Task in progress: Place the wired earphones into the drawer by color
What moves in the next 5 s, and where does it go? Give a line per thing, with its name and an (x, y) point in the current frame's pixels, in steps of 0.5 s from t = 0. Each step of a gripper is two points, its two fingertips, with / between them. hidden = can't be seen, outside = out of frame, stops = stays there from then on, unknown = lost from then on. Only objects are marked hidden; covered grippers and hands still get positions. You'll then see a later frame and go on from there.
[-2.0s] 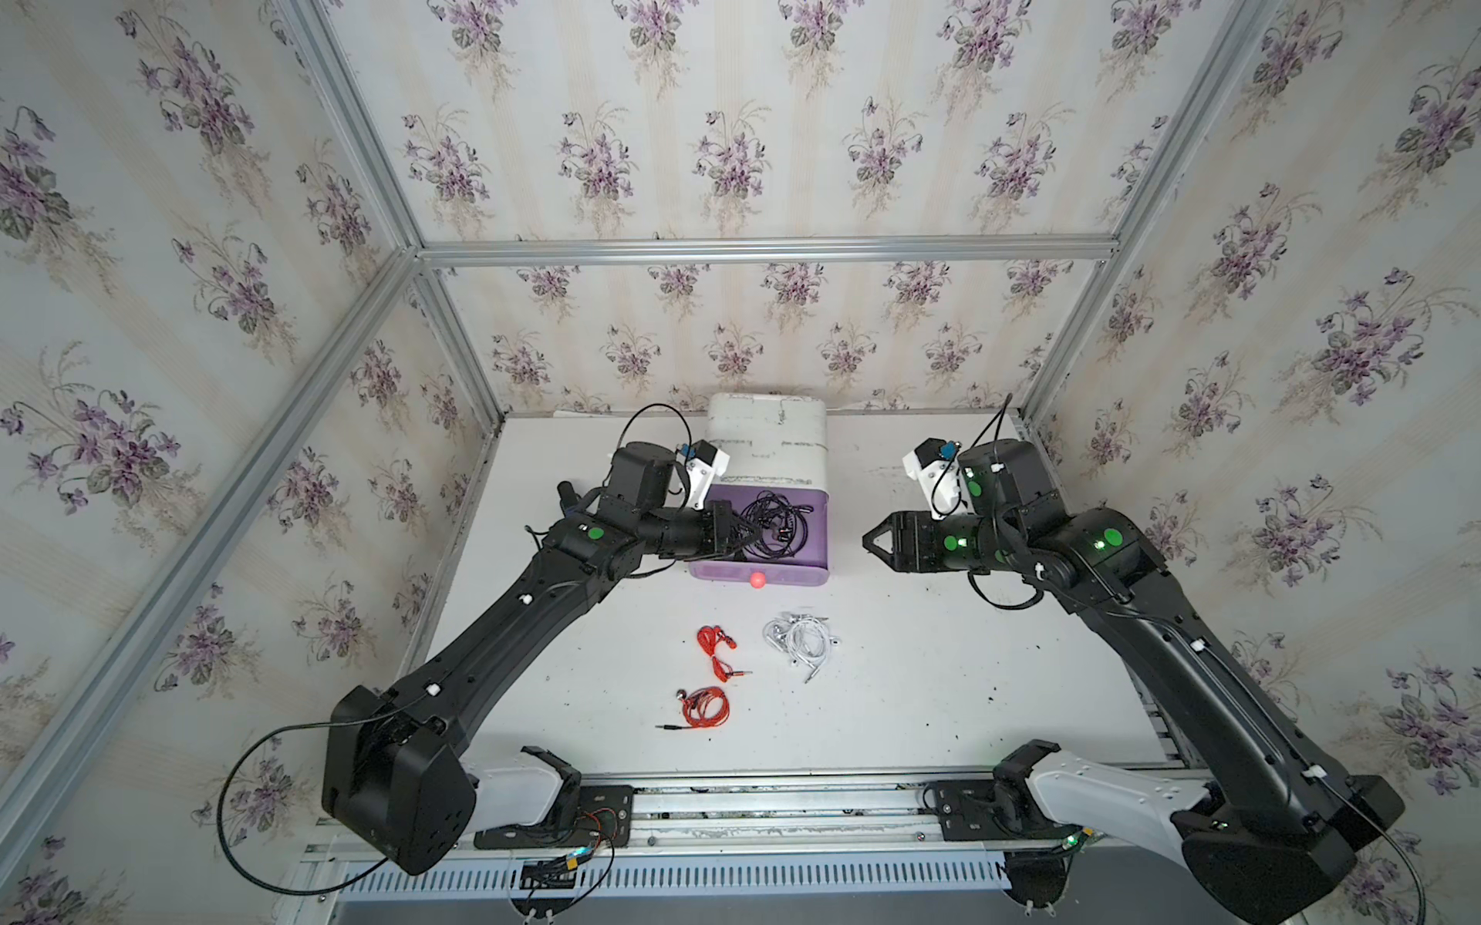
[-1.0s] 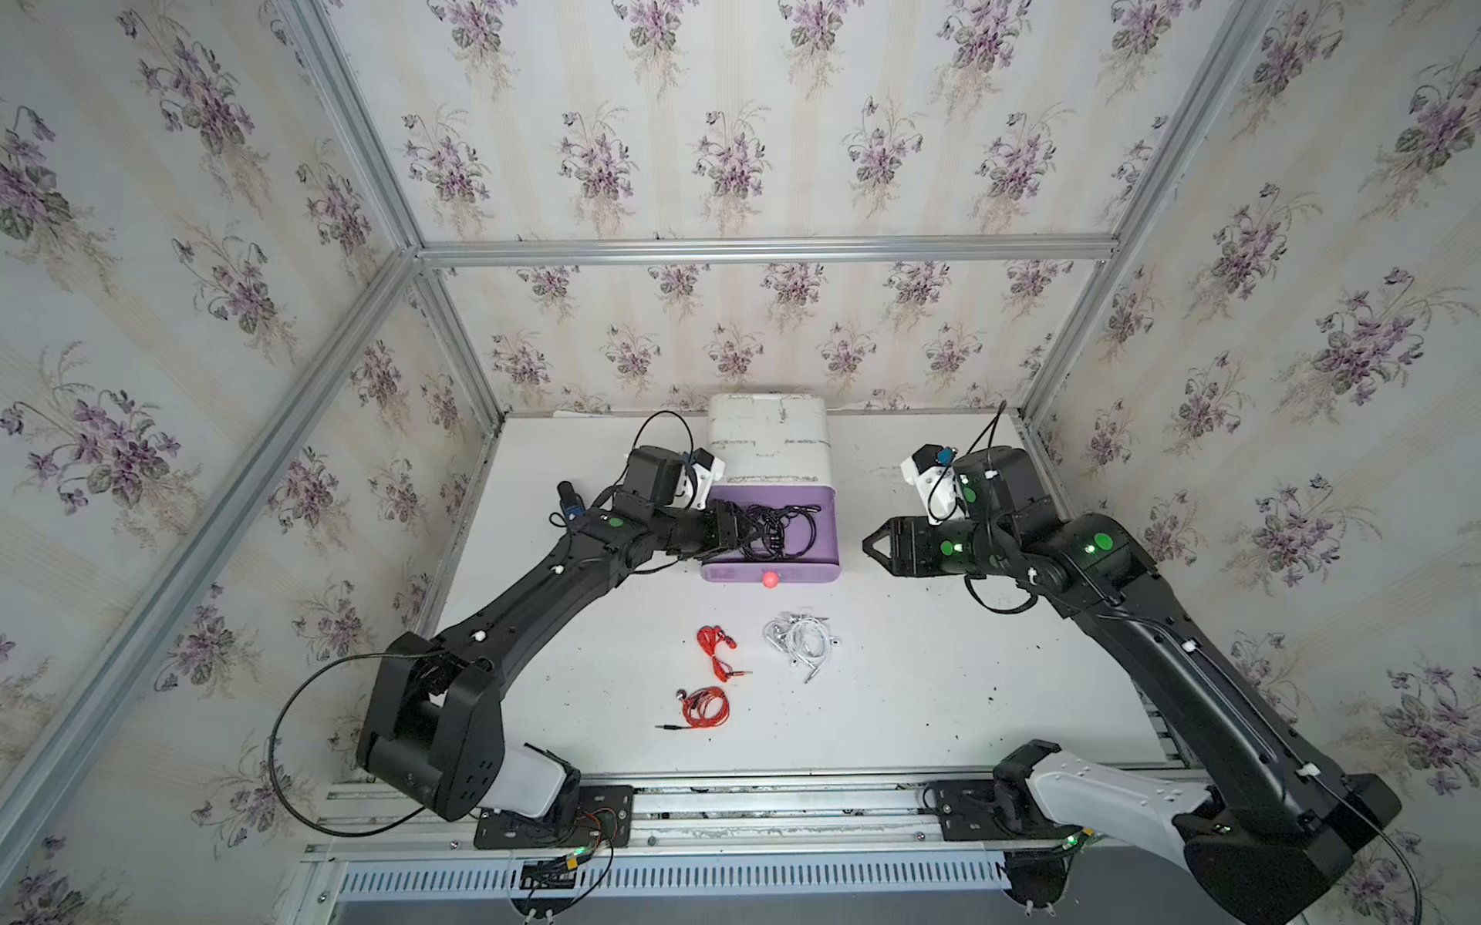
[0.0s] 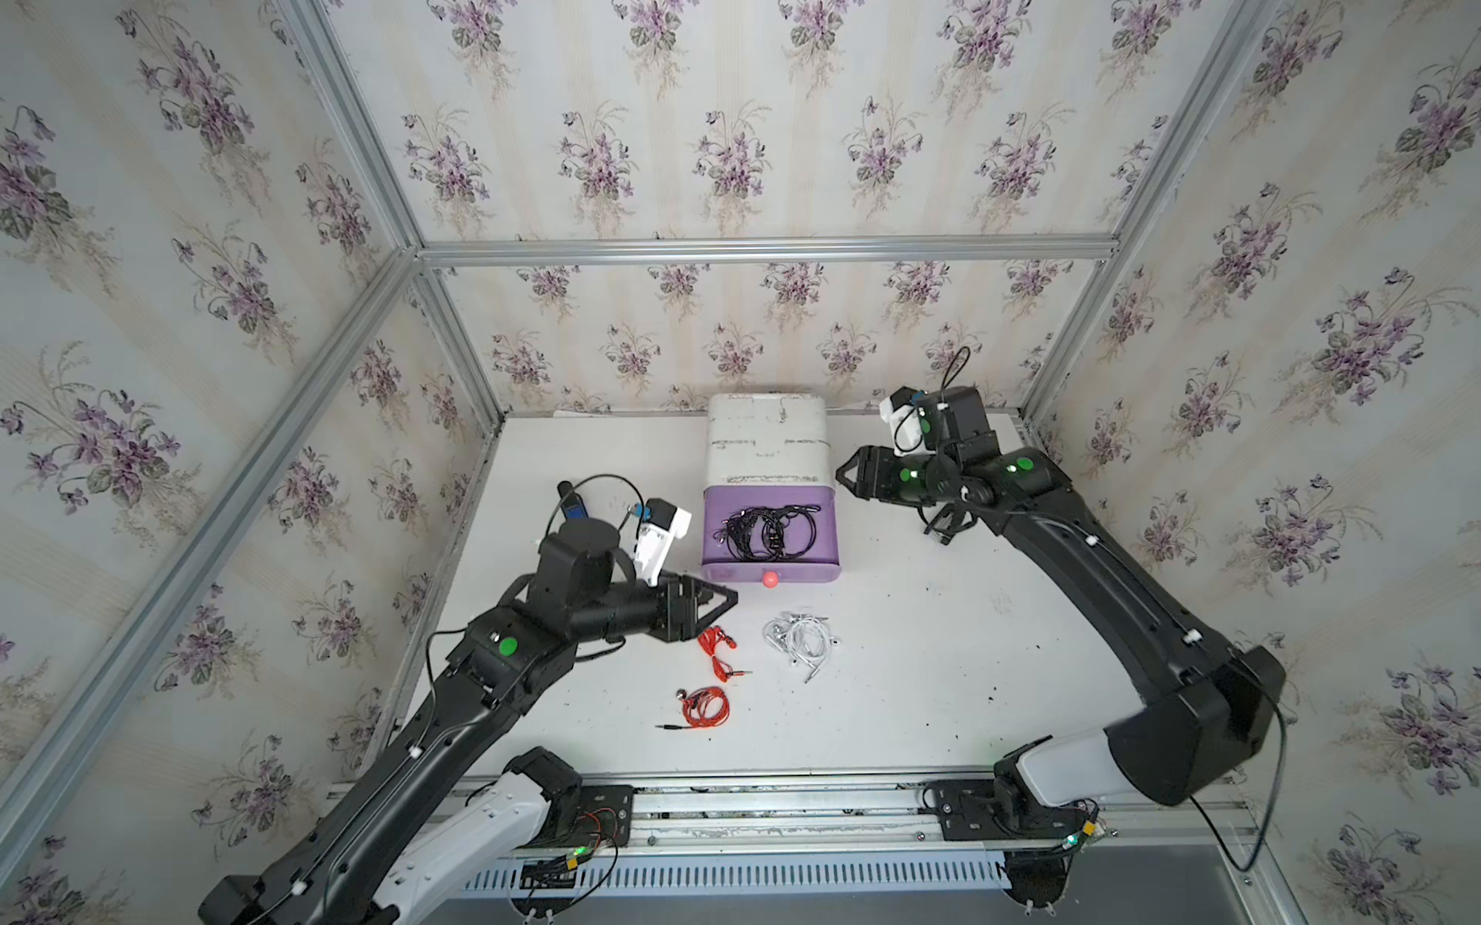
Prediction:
black coiled earphones: (752, 534) (752, 534) (752, 534) (747, 530) (743, 511) (740, 495) hidden hidden hidden hidden hidden
purple drawer with pink knob: (771, 534) (771, 534) (768, 534) (761, 532) (754, 511) (751, 486) stops
robot's left gripper: (714, 591)/(737, 596) (756, 658)/(765, 659) (768, 604)/(772, 604) (771, 571)/(775, 571) (763, 546)/(768, 546) (765, 515)/(772, 514) (747, 513)/(781, 508) (725, 525)/(771, 516) (698, 582)/(736, 568) (729, 558)/(748, 542) (740, 548)/(754, 534)
robot's right gripper: (836, 476)/(867, 482) (802, 441)/(831, 449) (799, 446)/(826, 453) (796, 448)/(822, 455) (794, 450)/(818, 457) (791, 450)/(816, 456) (788, 454)/(812, 459) (793, 452)/(817, 457) stops

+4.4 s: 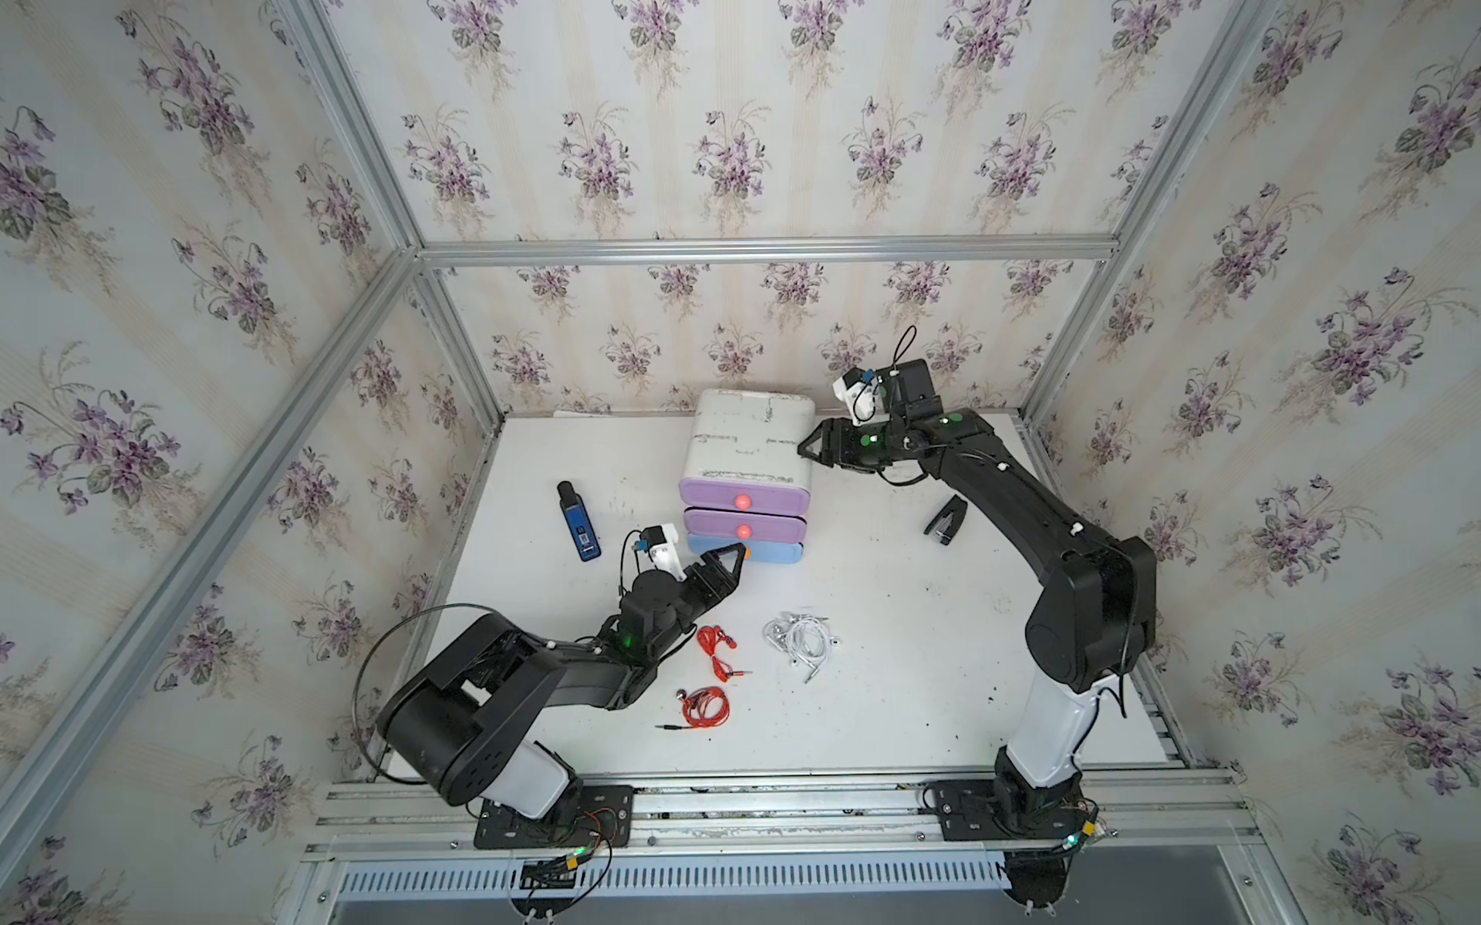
purple drawer with pink knob: (747, 504) (747, 504) (747, 504) (747, 504) (747, 504) (747, 504) (747, 504) (747, 512) (747, 522) (747, 549) (745, 557)
robot's left gripper: (722, 564)/(743, 548) (736, 549)/(752, 535) (746, 538)/(757, 528) (747, 539)/(753, 533) (745, 552)/(756, 544) (741, 541)/(757, 529) (743, 532)/(755, 524) (746, 537)/(753, 531) (746, 555)/(754, 550) (746, 591)/(755, 587) (741, 608)/(751, 604)

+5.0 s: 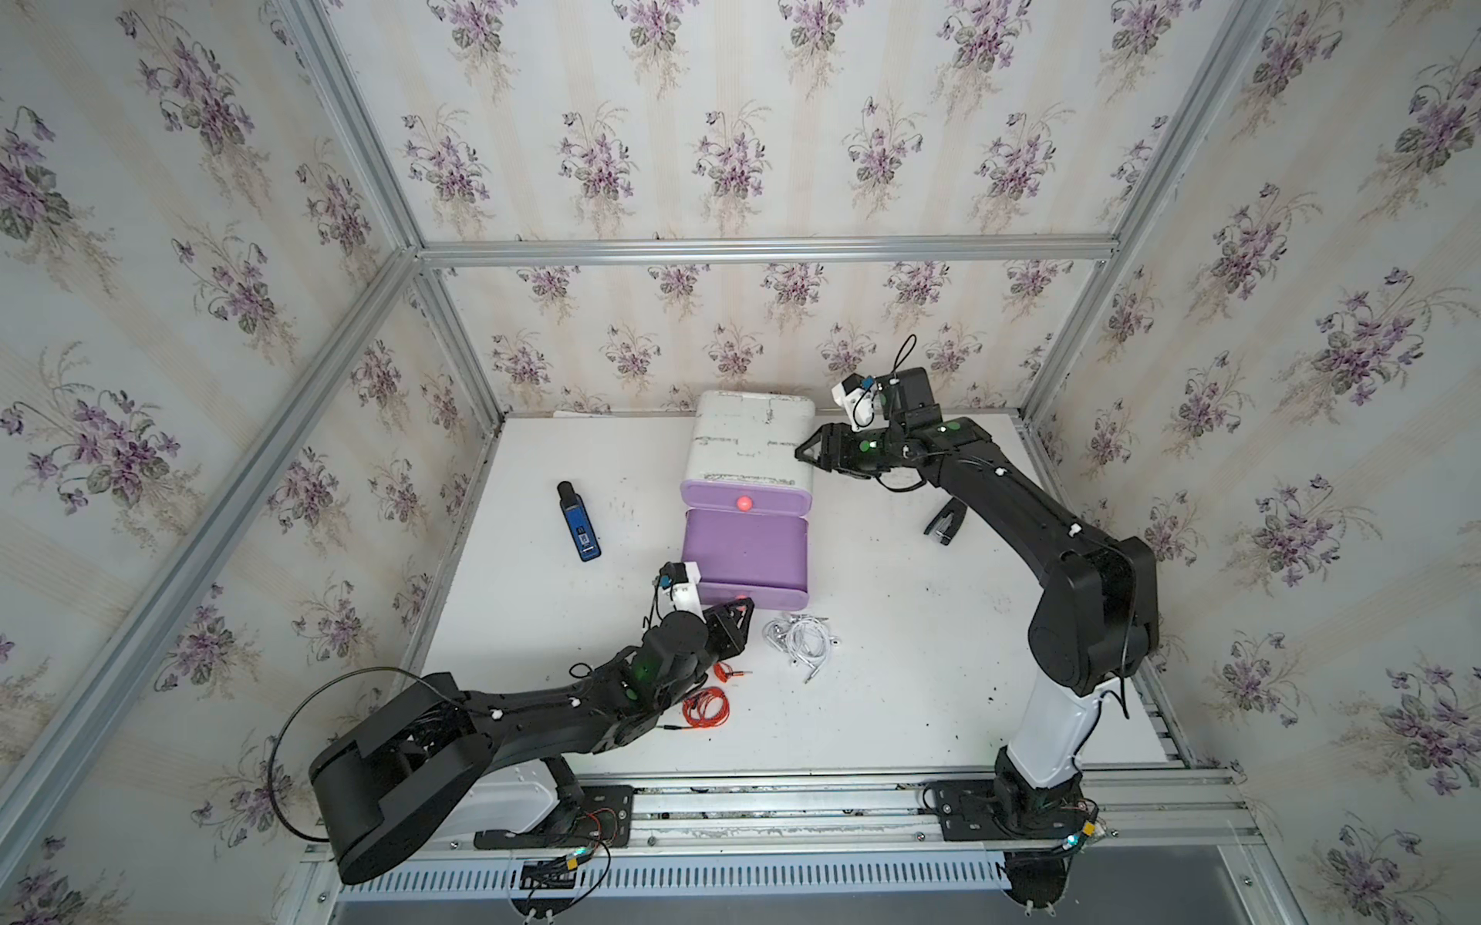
white coiled earphones: (808, 643) (808, 643) (808, 643) (808, 643) (808, 643) (808, 643) (808, 643) (809, 641) (818, 633) (822, 627) (826, 609)
robot's left gripper: (741, 607)/(751, 603) (727, 613)/(756, 602) (701, 622)/(739, 607) (663, 642)/(718, 640) (639, 660)/(703, 675) stops
robot's right gripper: (798, 455)/(821, 461) (796, 454)/(820, 461) (810, 442)/(838, 450) (860, 548)/(895, 560) (818, 640)/(855, 646) (815, 638)/(851, 642) (819, 639)/(850, 642) (824, 637)/(842, 638) (837, 634)/(842, 634) (837, 629)/(839, 629) (845, 611)/(848, 611)

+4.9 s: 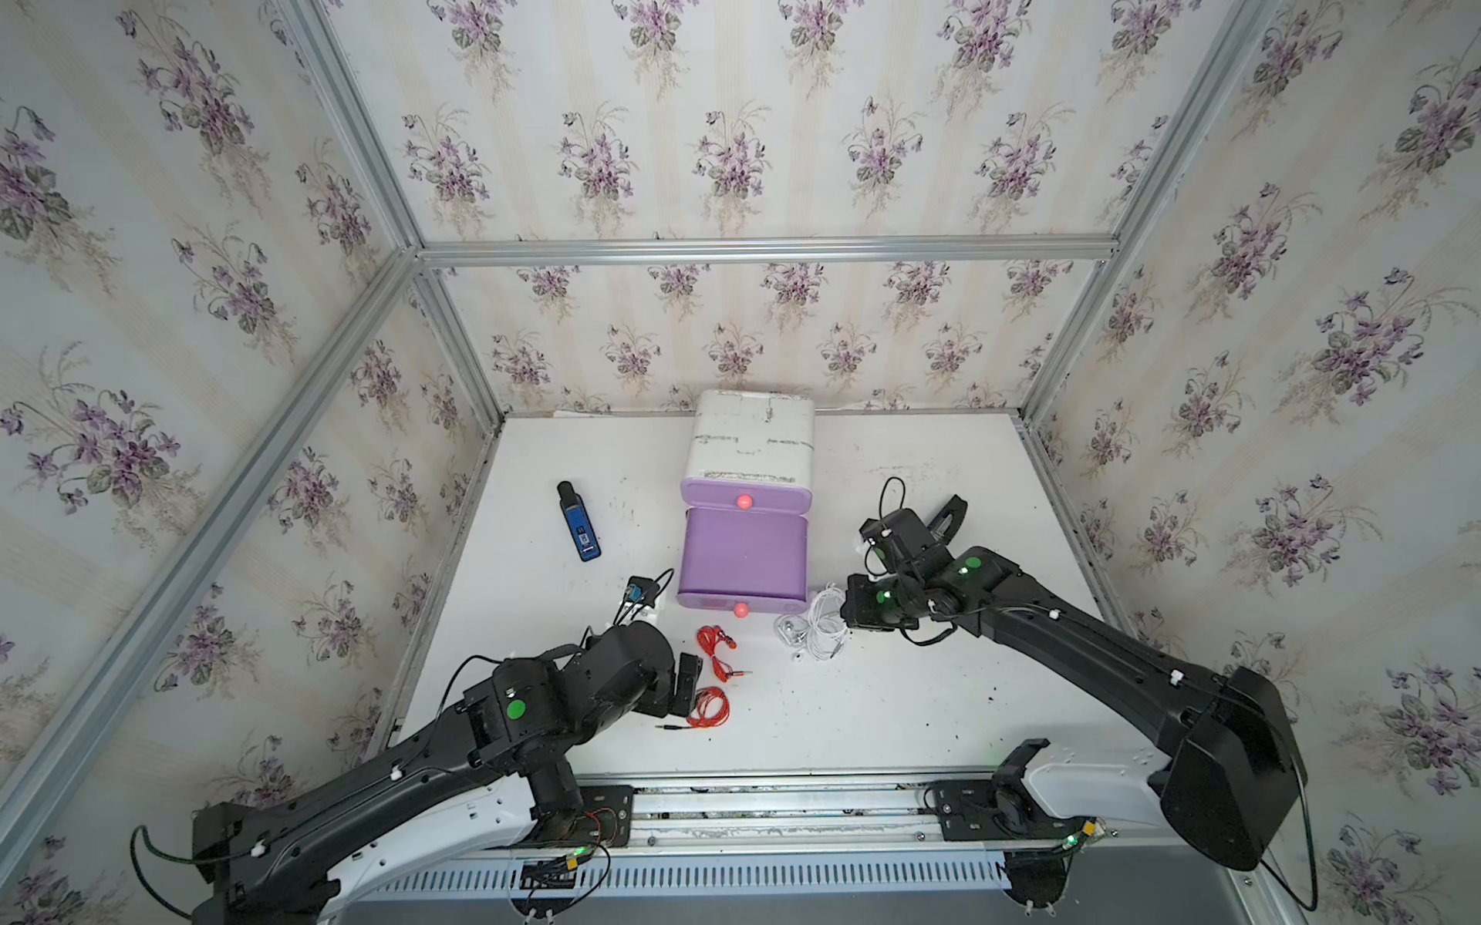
white coiled earphones: (828, 613) (809, 586) (773, 558) (734, 560) (721, 549) (742, 546) (771, 546) (784, 551) (788, 561) stops
robot's left gripper: (636, 651)/(700, 665) (647, 638)/(707, 654) (643, 630)/(703, 647) (635, 629)/(696, 645) (636, 630)/(696, 646) (635, 631)/(695, 647) (641, 629)/(701, 644) (663, 531)/(723, 537) (685, 499)/(739, 505) (674, 563)/(724, 572) (674, 583)/(722, 589)
robot's right gripper: (843, 613)/(845, 613) (844, 593)/(846, 594) (787, 558)/(788, 559) (740, 561)/(742, 561) (731, 547)/(733, 548) (753, 540)/(755, 541) (788, 532)/(789, 534) (793, 546)/(795, 547) (788, 539)/(803, 550) (856, 597)/(881, 611) (826, 632)/(858, 643)

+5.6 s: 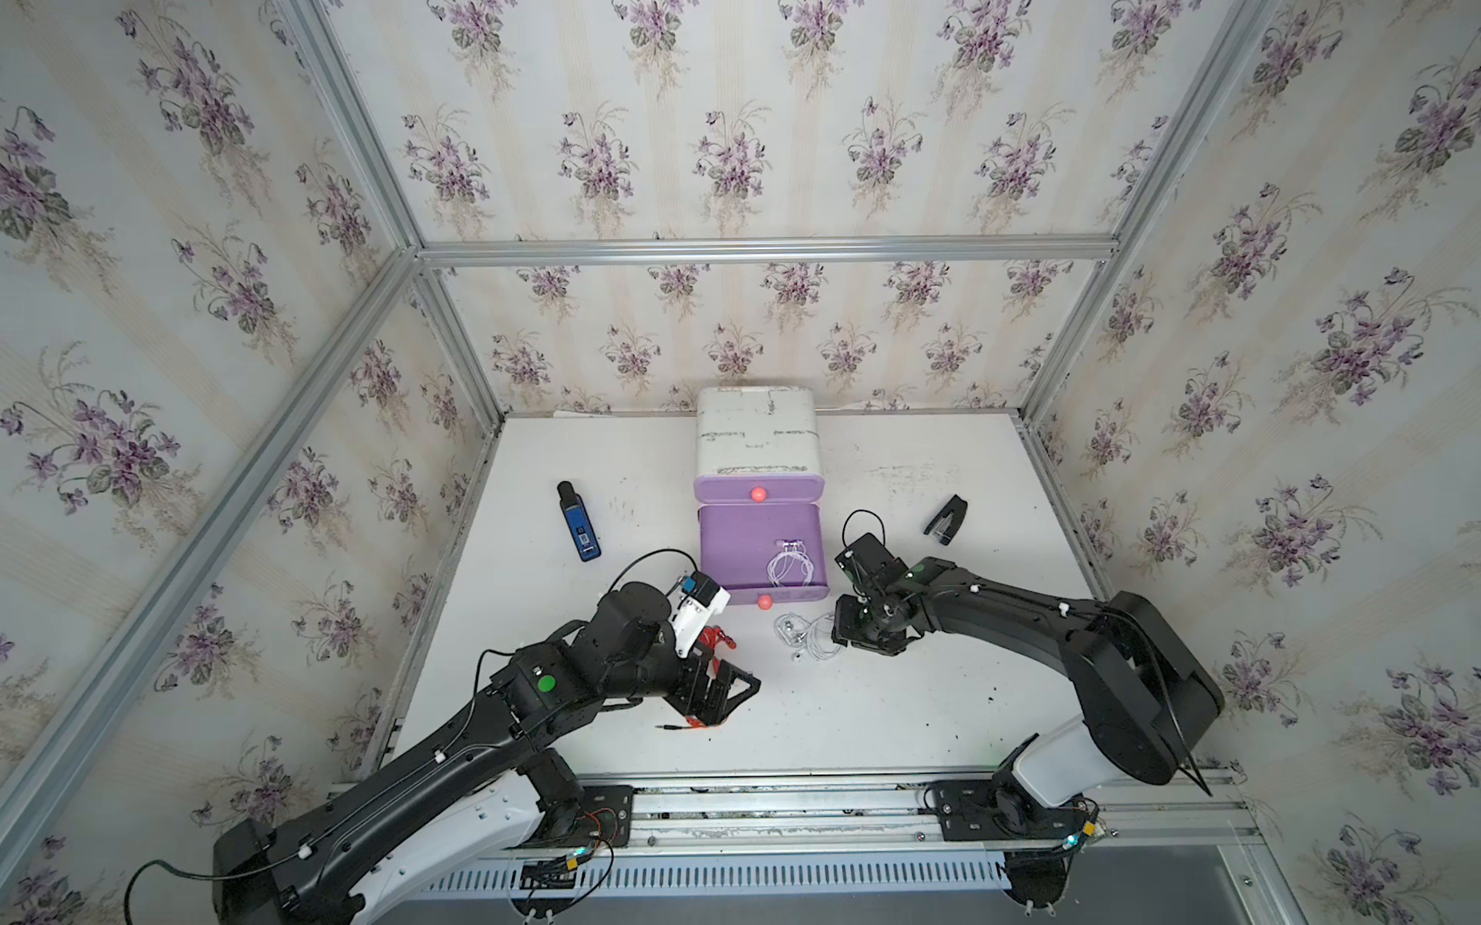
white coiled earphones: (824, 636) (824, 633) (831, 625) (847, 633) (871, 624) (861, 604) (849, 597) stops
robot's left gripper: (714, 655)/(758, 685) (711, 655)/(756, 685) (708, 651)/(754, 680) (710, 646)/(757, 674) (741, 631)/(786, 653) (768, 618)/(807, 613) (802, 589)/(837, 577) (820, 586)/(854, 580) (820, 592)/(847, 587) (837, 592)/(857, 589) (845, 589)/(857, 587)
robot's right gripper: (834, 635)/(863, 642) (836, 633)/(851, 637) (849, 642)/(850, 642) (865, 645)/(866, 645) (877, 611)/(879, 612) (866, 583)/(867, 583) (850, 578)/(851, 578) stops

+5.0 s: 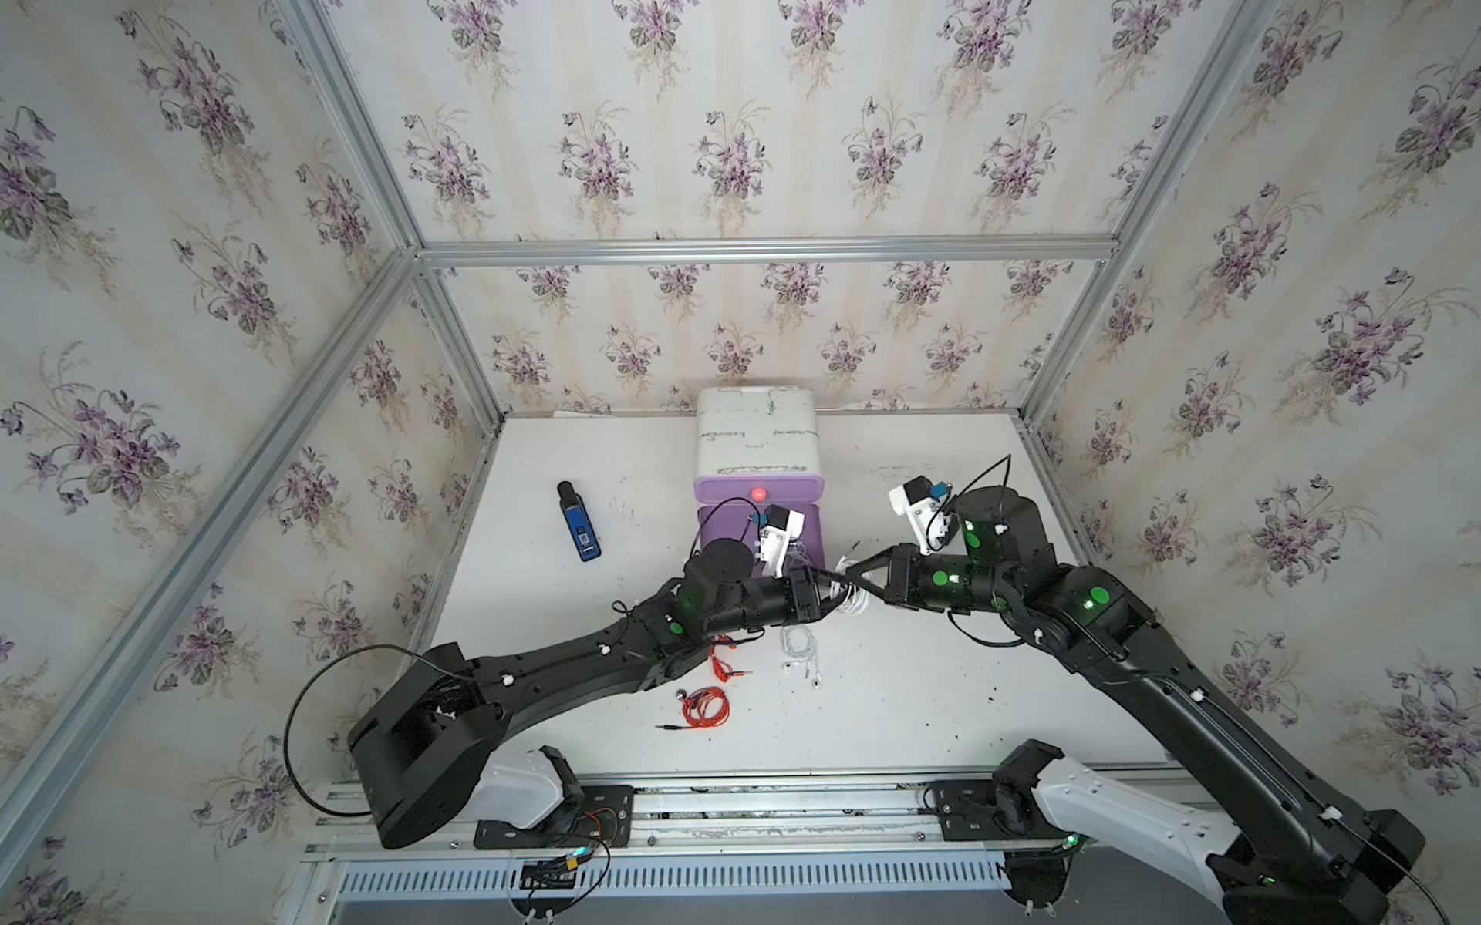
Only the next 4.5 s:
white coiled earphones: (849, 590) (853, 592) (845, 596) (808, 579) (750, 560) (748, 563) (731, 574) stops
robot's left gripper: (845, 589)/(857, 587) (842, 588)/(852, 586) (828, 585)/(837, 583) (790, 571)/(799, 570) (732, 555)/(742, 551) (729, 552)/(741, 549) (722, 551)/(738, 548) (715, 540)/(751, 539) (687, 590)/(729, 596) (681, 600)/(723, 606)
robot's right gripper: (847, 573)/(849, 574) (840, 570)/(854, 575) (842, 560)/(860, 566) (860, 540)/(879, 548) (865, 542)/(885, 550) (864, 551)/(884, 559) (864, 581)/(883, 590) (840, 663)/(861, 670) (809, 665)/(838, 667) (804, 649)/(830, 653)

